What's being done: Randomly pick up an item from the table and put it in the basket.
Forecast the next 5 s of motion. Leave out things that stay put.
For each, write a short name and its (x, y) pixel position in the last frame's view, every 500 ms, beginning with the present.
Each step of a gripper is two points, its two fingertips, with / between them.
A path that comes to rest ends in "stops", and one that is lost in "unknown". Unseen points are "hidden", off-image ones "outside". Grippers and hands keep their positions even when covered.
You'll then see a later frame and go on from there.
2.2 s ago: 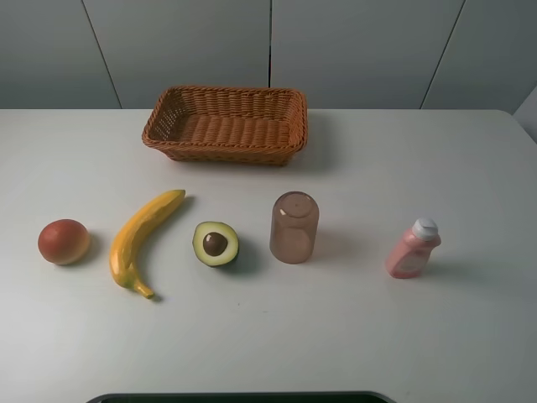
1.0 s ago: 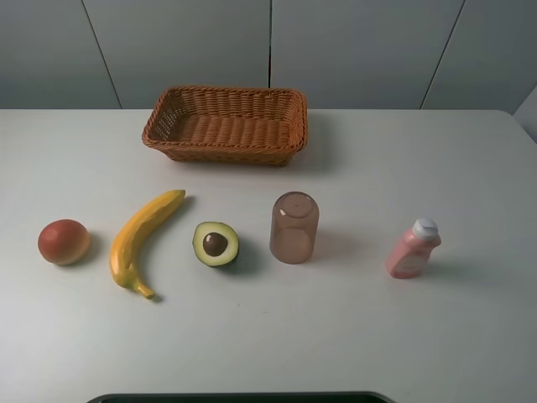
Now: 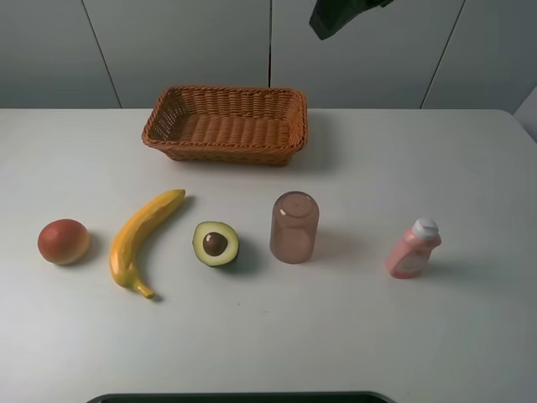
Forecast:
avocado half: (216, 243) (216, 243) (216, 243) (216, 243) (216, 243) (216, 243) (210, 218) (202, 179) (194, 139) (201, 121) (220, 118)
black robot gripper: (321, 39)/(383, 6) (242, 134)/(304, 101) (186, 219)/(246, 185) (188, 249)/(245, 216) (185, 266)/(242, 233) (188, 277)/(243, 243) (186, 250)/(236, 218) (181, 206)/(225, 177) (176, 162)/(213, 135) (187, 140)/(219, 117) (209, 133)/(236, 115)

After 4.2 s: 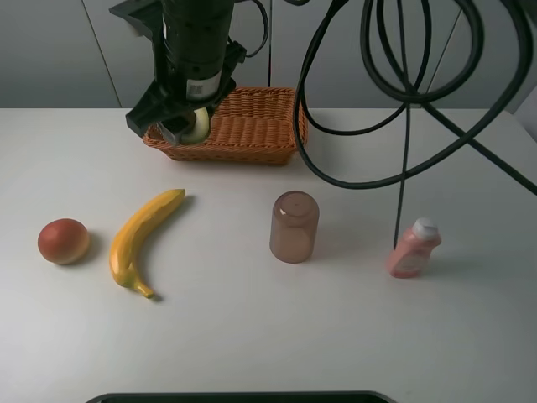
avocado half: (190, 123) (209, 120) (227, 117) (237, 116) (235, 118) stops
black robot gripper: (175, 144)/(209, 118) (196, 138)/(226, 116) (218, 131)/(243, 114) (234, 110)/(257, 97) (244, 73)/(267, 60) (254, 36)/(277, 23) outside outside outside outside outside

